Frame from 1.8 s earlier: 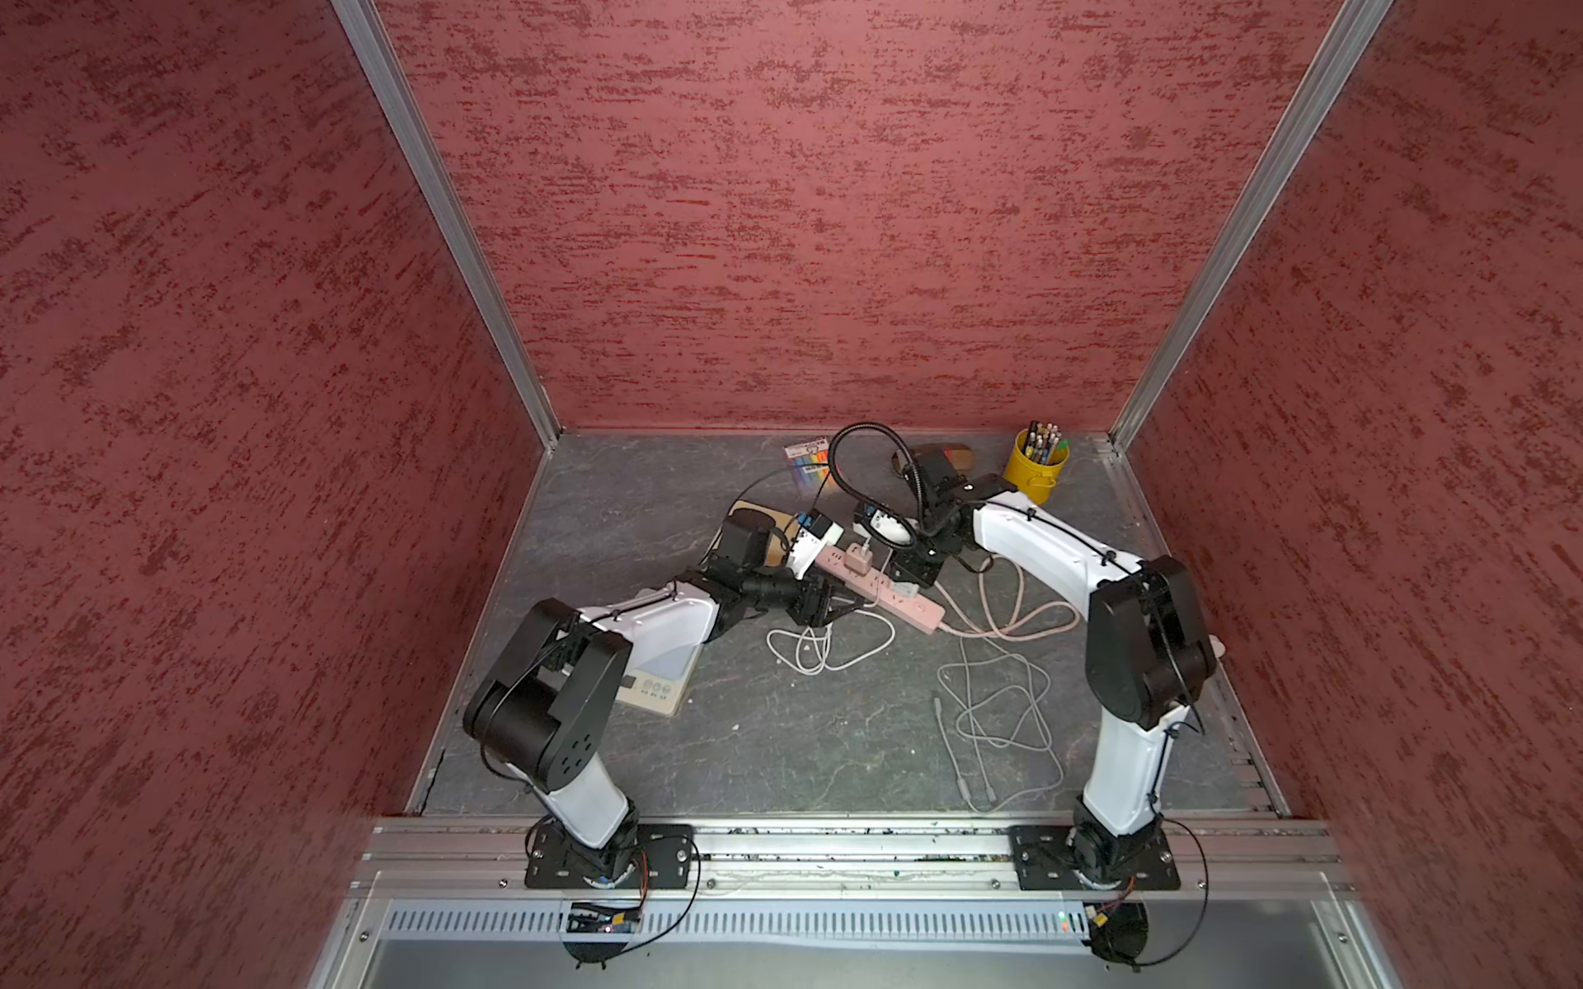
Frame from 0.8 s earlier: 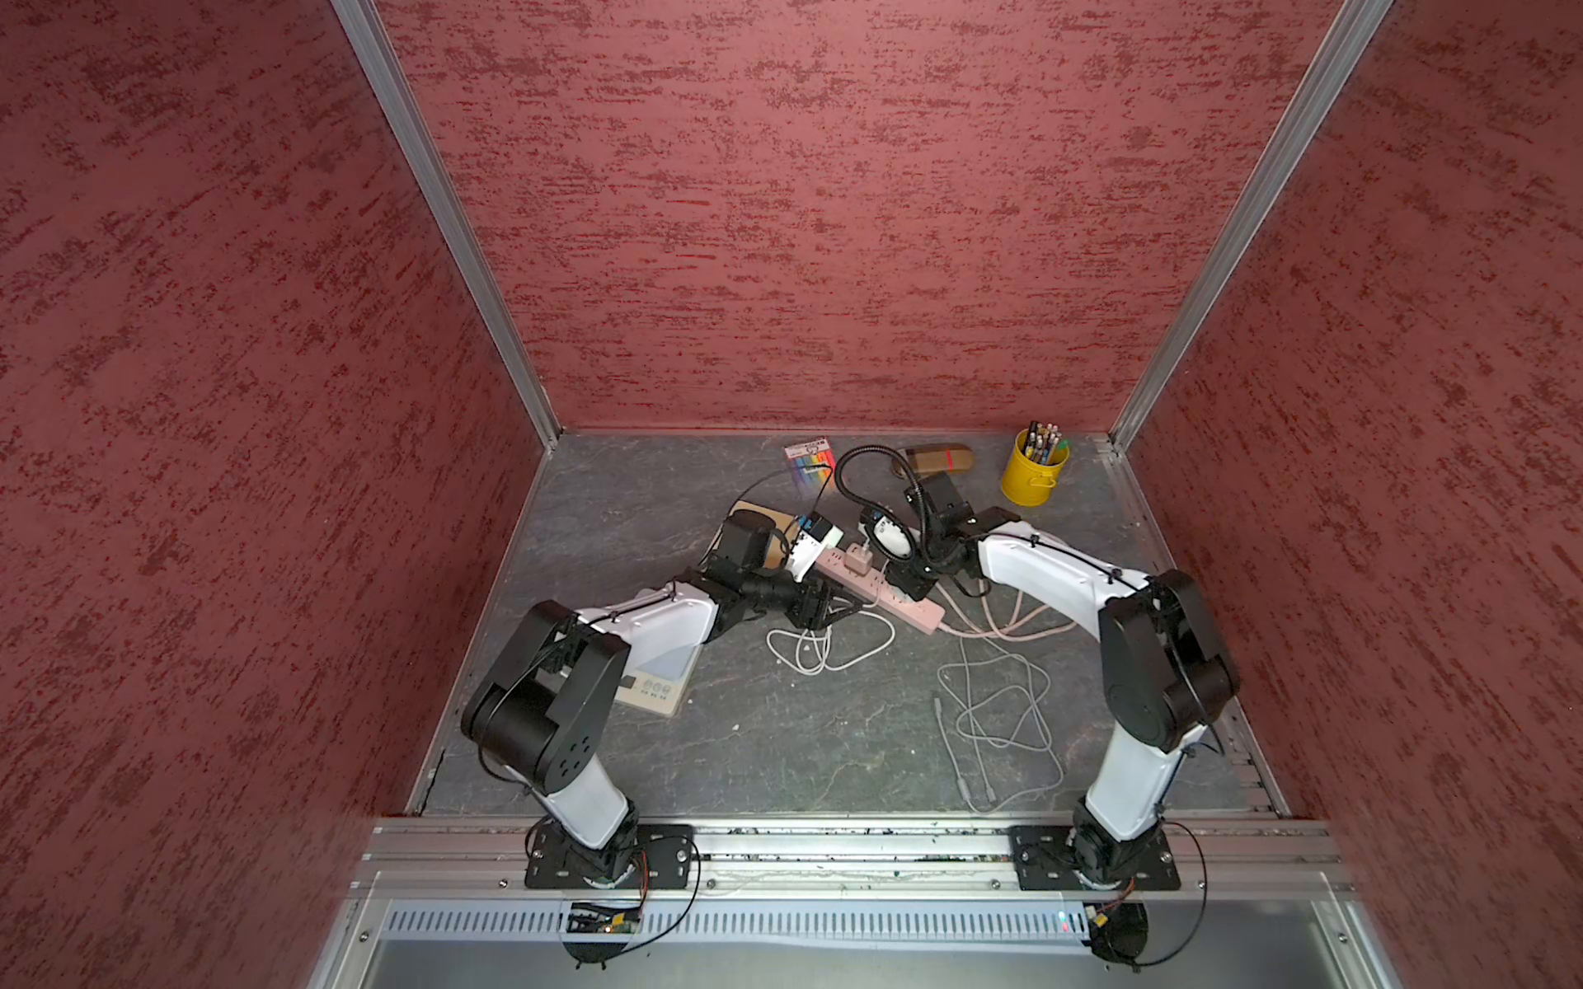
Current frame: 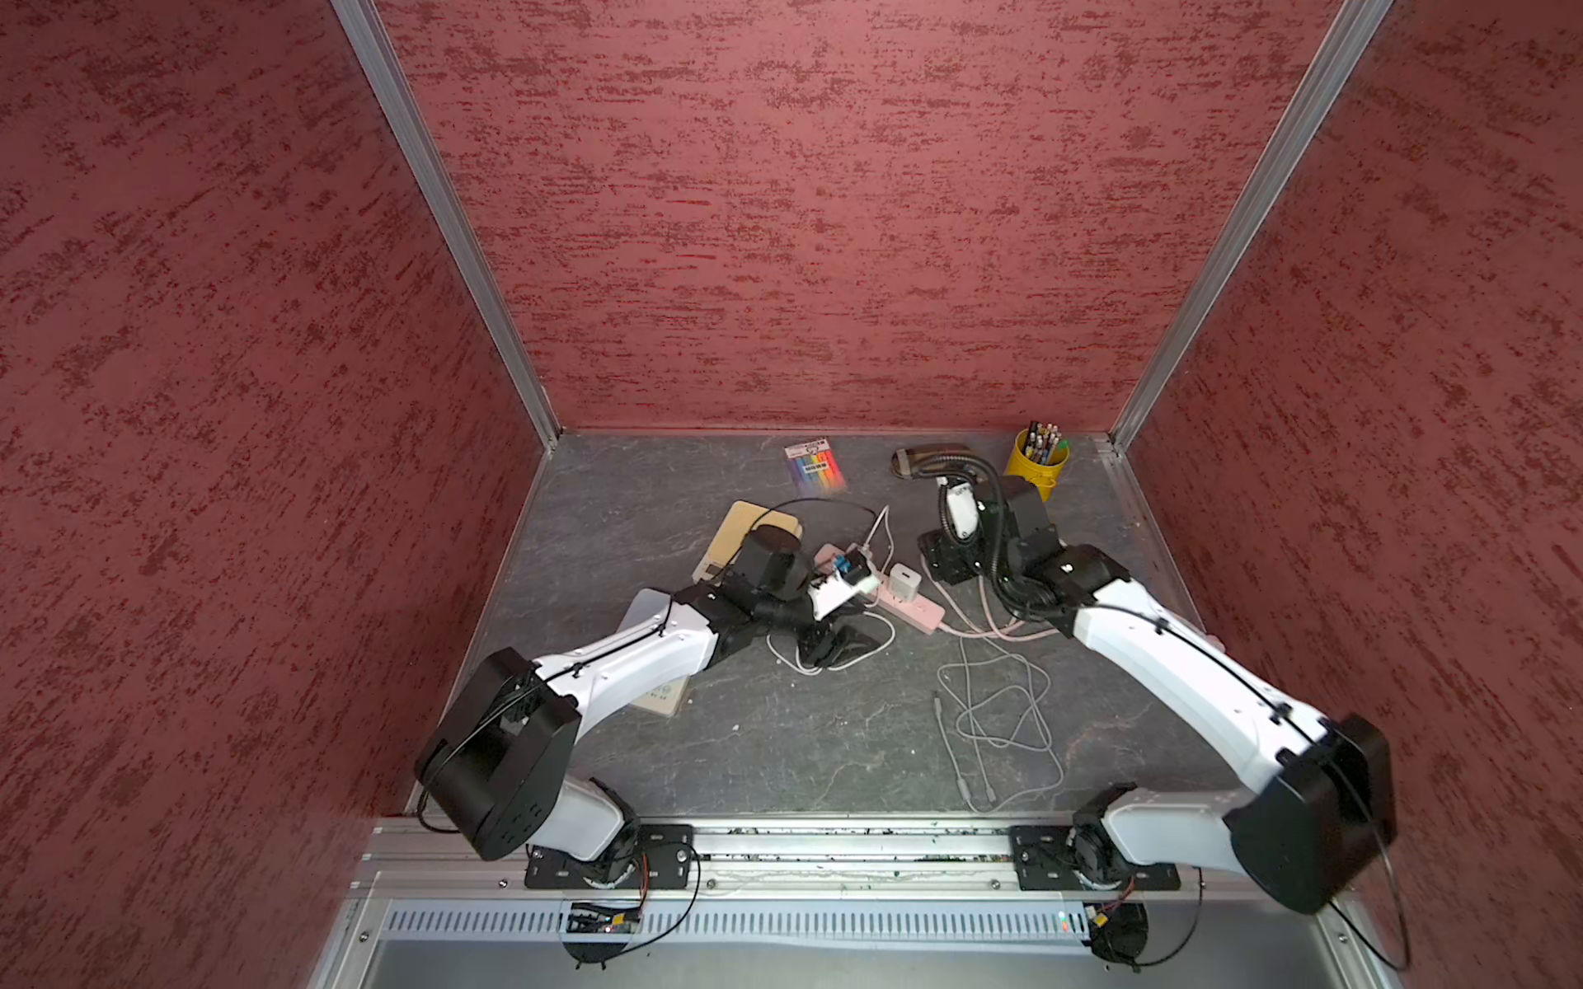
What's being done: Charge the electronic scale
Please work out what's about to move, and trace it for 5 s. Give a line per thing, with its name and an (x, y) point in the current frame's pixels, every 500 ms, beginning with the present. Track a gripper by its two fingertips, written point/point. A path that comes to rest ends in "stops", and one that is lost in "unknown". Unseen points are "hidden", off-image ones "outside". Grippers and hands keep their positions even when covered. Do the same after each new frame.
white USB charging cable: (994, 724) (994, 724) (994, 724) (994, 696) (978, 662) (974, 654) (984, 672) stops
robot's left gripper: (865, 611)/(876, 645) (942, 706)/(924, 739) (933, 700)/(923, 719) (916, 675)/(915, 679) (910, 583)/(912, 585) (910, 580)/(911, 582) (904, 588)/(916, 609) (898, 589)/(905, 601) stops
robot's right gripper: (920, 541)/(963, 524) (966, 578)/(1017, 587) (973, 593)/(1022, 604) (994, 576)/(1026, 591) (917, 554)/(936, 569) (905, 569)/(921, 585) (904, 572)/(904, 573) (905, 570)/(905, 571) (907, 565)/(911, 573) (898, 570)/(907, 583) (892, 580)/(896, 585)

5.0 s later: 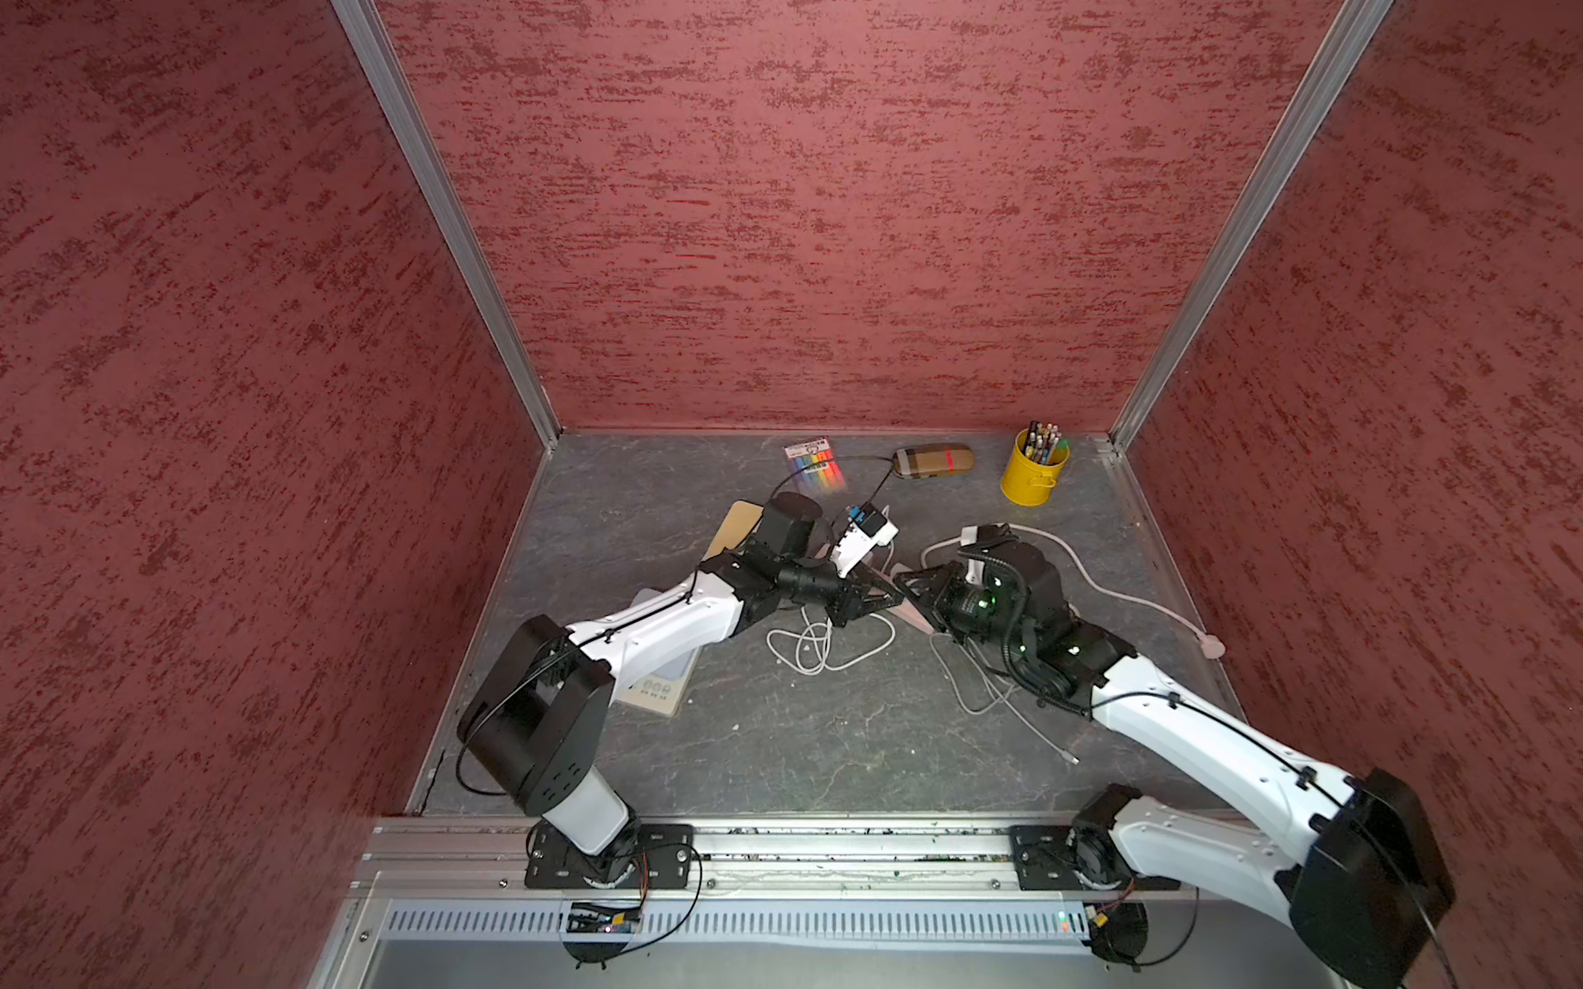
robot's left gripper: (899, 597)/(901, 599) (855, 567)/(874, 579) (828, 531)/(846, 529) (837, 539)/(854, 535) (844, 549)/(859, 544) stops
robot's right gripper: (892, 580)/(896, 585) (919, 550)/(924, 554) stops

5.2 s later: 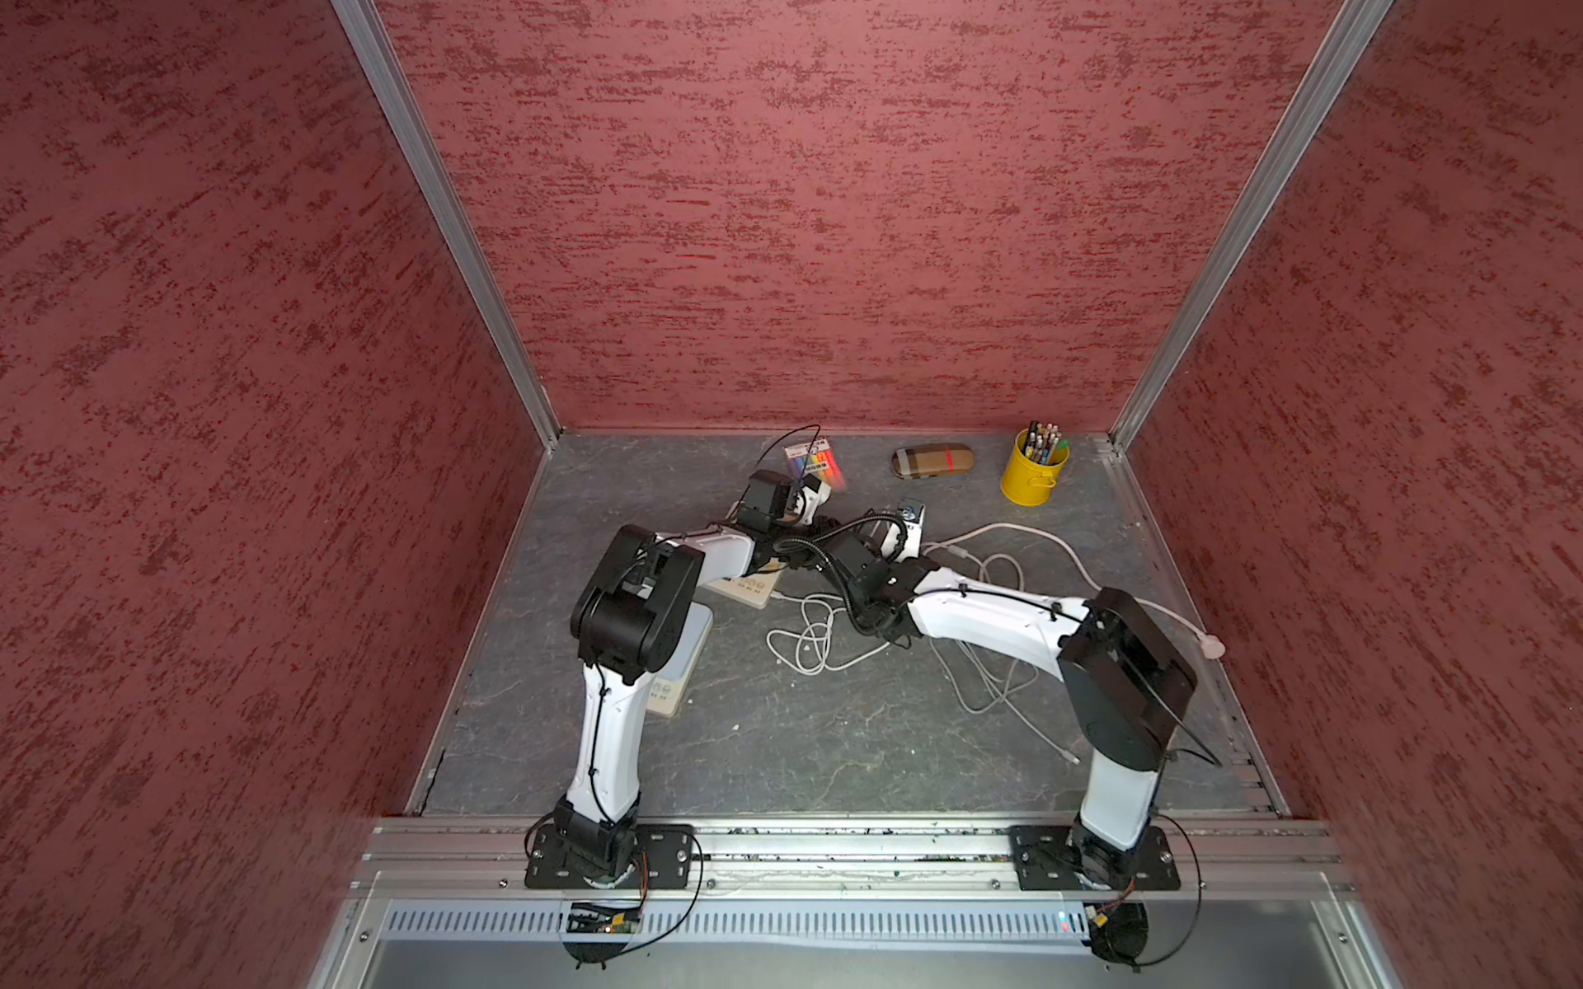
robot's left gripper: (850, 552)/(864, 546) (850, 552)/(864, 546) (850, 552)/(864, 546) (850, 552)/(863, 546) (850, 551)/(863, 545) (855, 553)/(870, 549) (850, 557)/(867, 553) (837, 543)/(856, 541) (891, 551)/(903, 571) (897, 563)/(899, 566) (903, 569)/(905, 572)

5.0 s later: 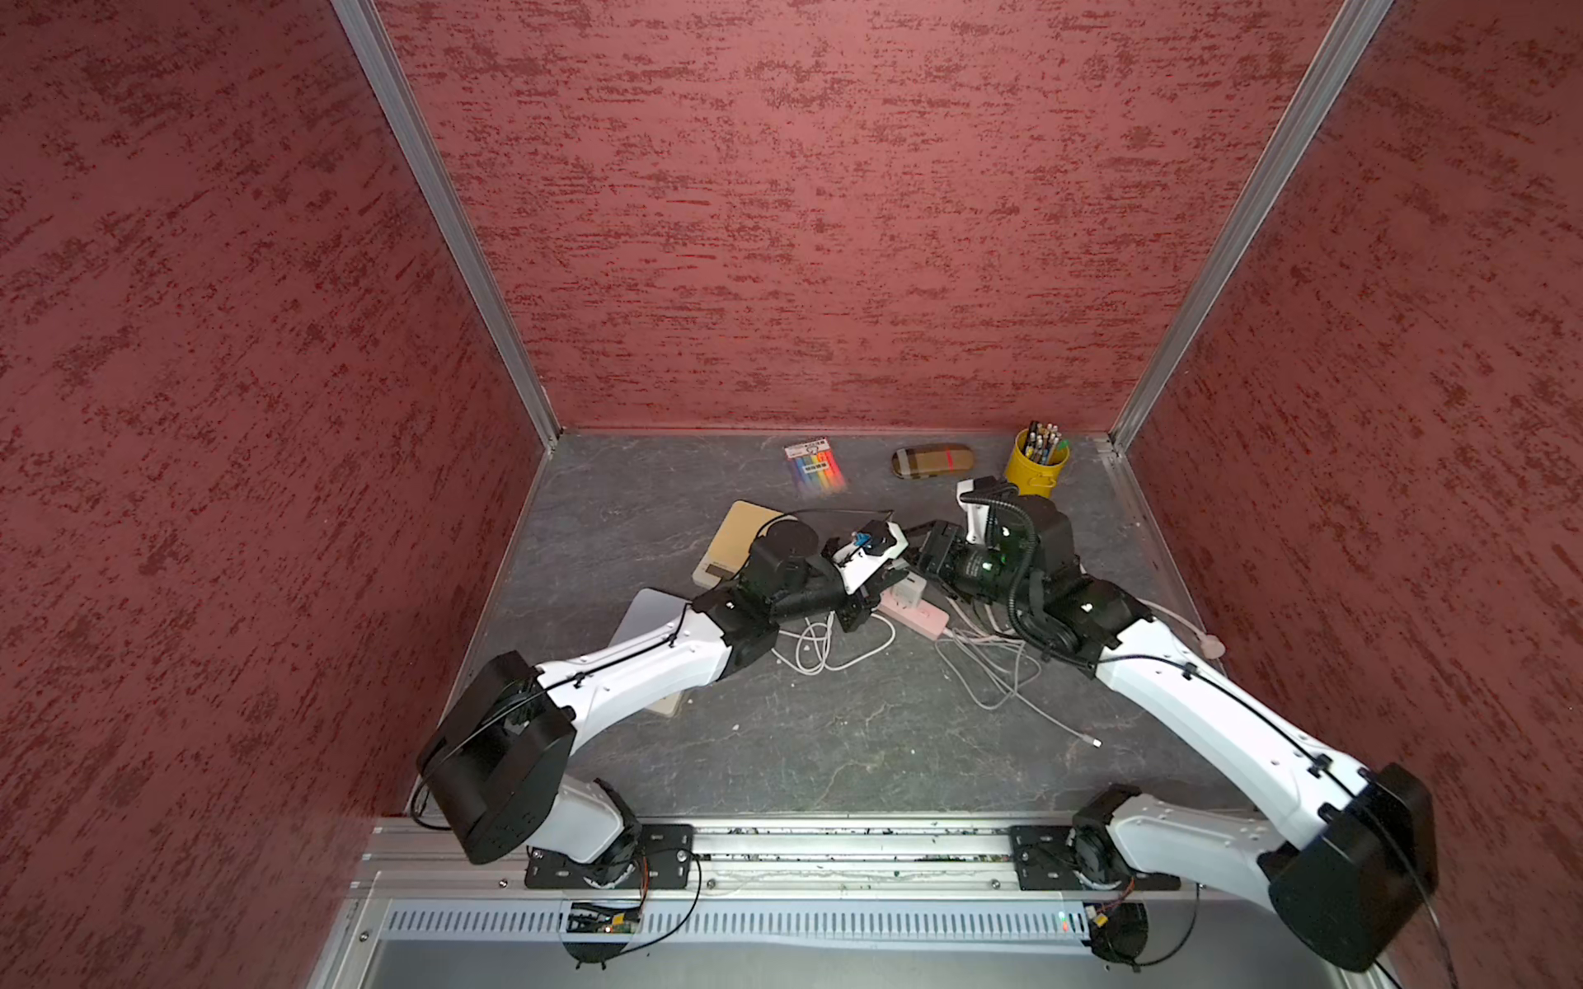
robot's left gripper: (903, 569)/(905, 572) (899, 573)/(900, 575) (870, 559)/(889, 593) (885, 570)/(891, 584) (893, 569)/(895, 574) (894, 578)/(897, 583) (896, 577)/(900, 584) (895, 579)/(899, 587) (856, 556)/(874, 578) (870, 581)/(885, 588) (873, 579)/(888, 584)
robot's right gripper: (889, 537)/(905, 551) (901, 556)/(905, 561) (902, 553)/(903, 554) (894, 547)/(895, 548) (892, 545)/(892, 545) (888, 548)/(903, 555) (897, 566)/(902, 569) (895, 579)/(897, 580) (904, 539)/(906, 539) (905, 570)/(907, 568) (900, 575)/(902, 573)

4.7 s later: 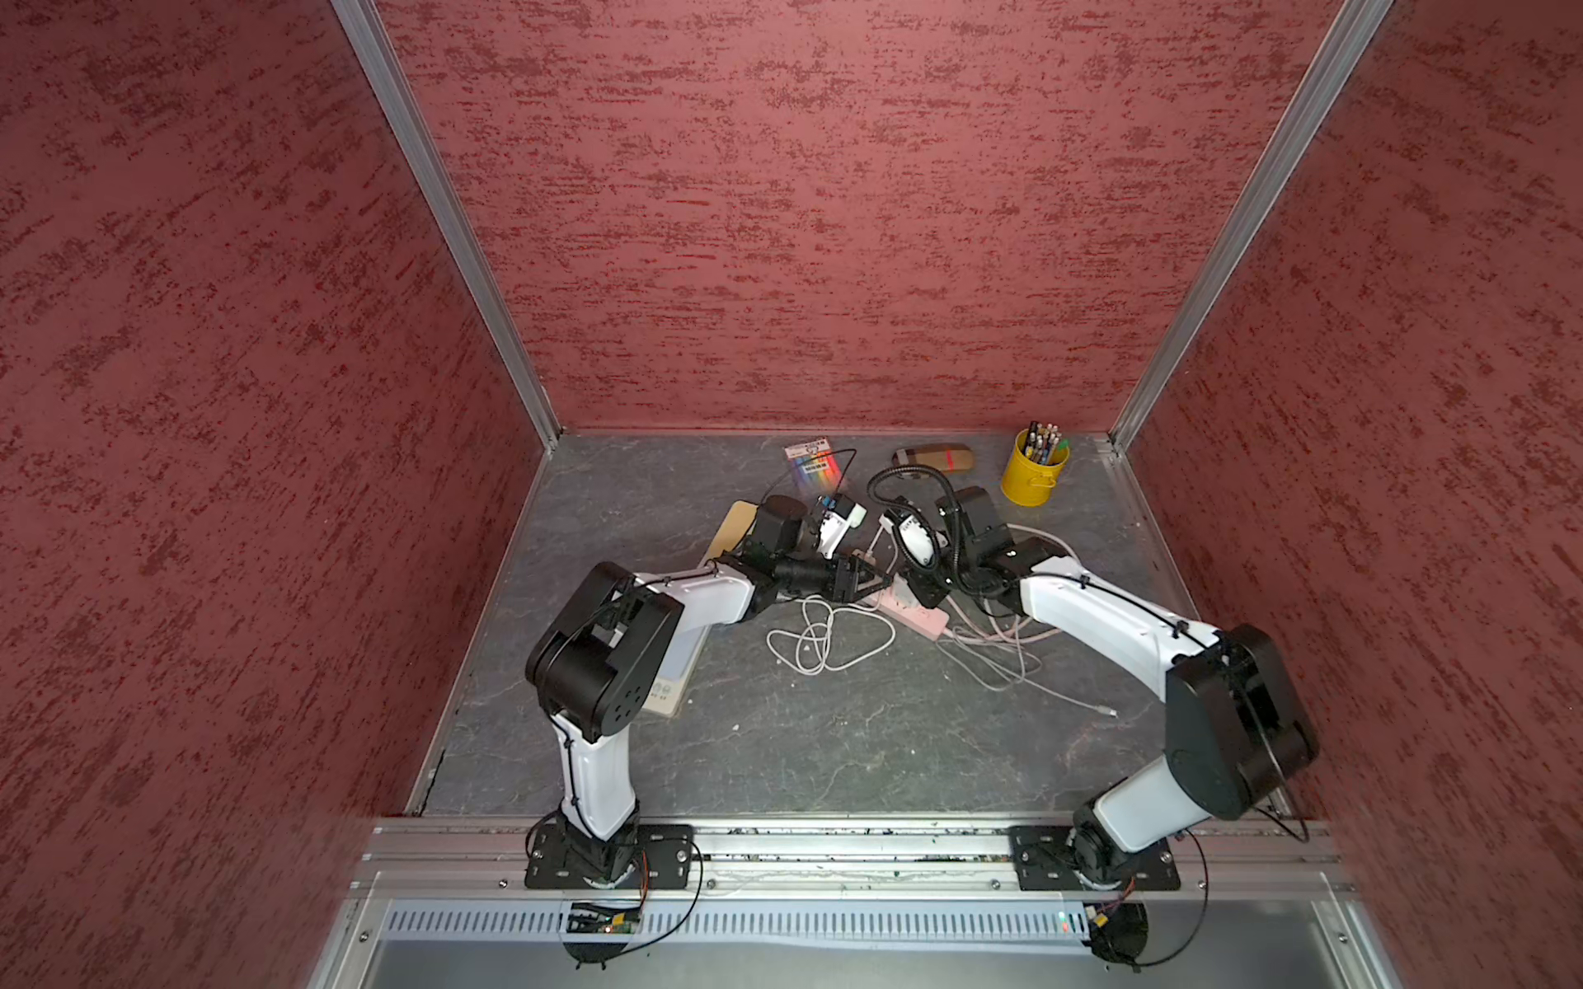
white USB charging cable: (1004, 658) (1004, 658) (1004, 658) (1004, 658) (1004, 659) (1002, 666) (999, 673) (995, 673) (964, 643) (918, 593) (905, 588)
robot's left gripper: (874, 574)/(889, 580) (874, 578)/(888, 583) (875, 578)/(888, 583) (873, 579)/(886, 584) (866, 577)/(879, 581) (858, 572)/(871, 576) (867, 571)/(884, 585) (928, 631)/(942, 655) (902, 631)/(916, 653) (895, 626)/(909, 649) (878, 610)/(893, 635)
robot's right gripper: (900, 570)/(902, 568) (904, 577)/(905, 574) (909, 577)/(910, 575) (904, 576)/(906, 573) (904, 583)/(906, 580) (903, 599)/(917, 580) (908, 586)/(936, 566) (1011, 645)/(1053, 669) (947, 681)/(973, 701) (897, 625)/(920, 637) (921, 602)/(954, 612)

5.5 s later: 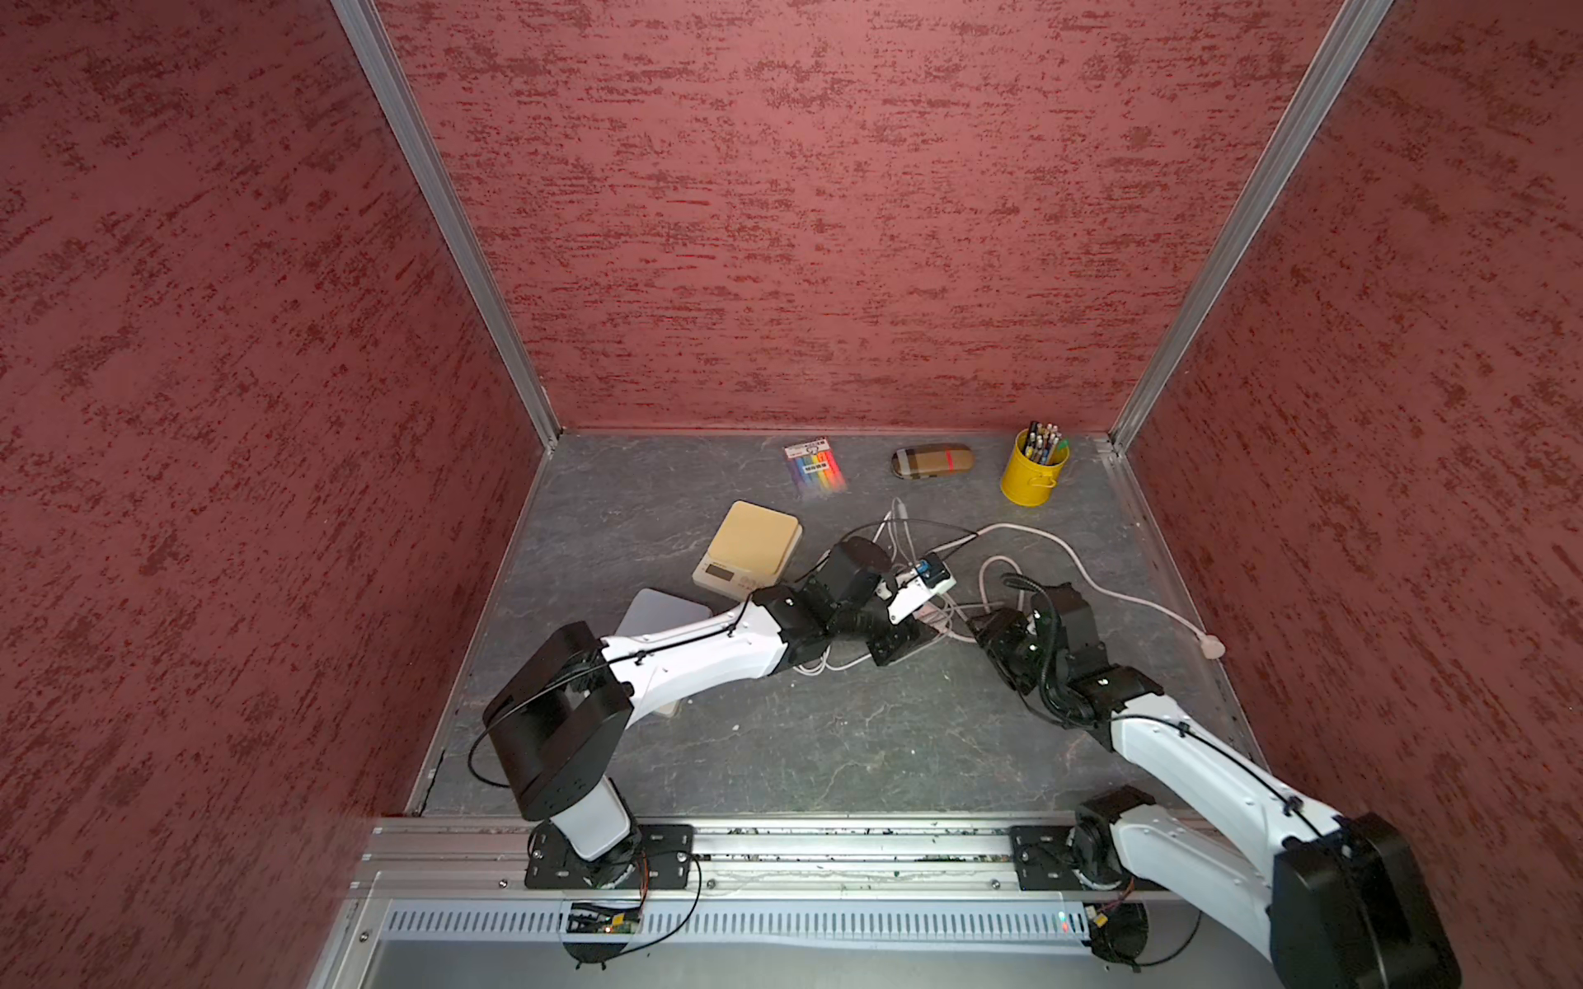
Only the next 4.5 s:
white USB charging cable: (908, 581) (908, 584) (913, 596) (913, 613) (913, 630) (907, 639) (895, 637) (884, 632) (872, 629) (869, 630)
robot's left gripper: (922, 608)/(935, 633) (910, 626)/(923, 652) (888, 634)/(901, 660) (839, 589)/(856, 609) (817, 559)/(832, 568) (825, 571)/(839, 571) (834, 602)/(840, 600) (822, 601)/(824, 601) (832, 611)/(833, 610) (800, 600)/(813, 596)
robot's right gripper: (968, 620)/(985, 643) (962, 601)/(973, 623) (958, 593)/(958, 594) (1049, 546)/(1050, 546) (915, 595)/(916, 595) (865, 644)/(866, 643) (850, 639)/(850, 638) (834, 652)/(855, 624) (817, 636)/(832, 619) (820, 621)/(820, 620)

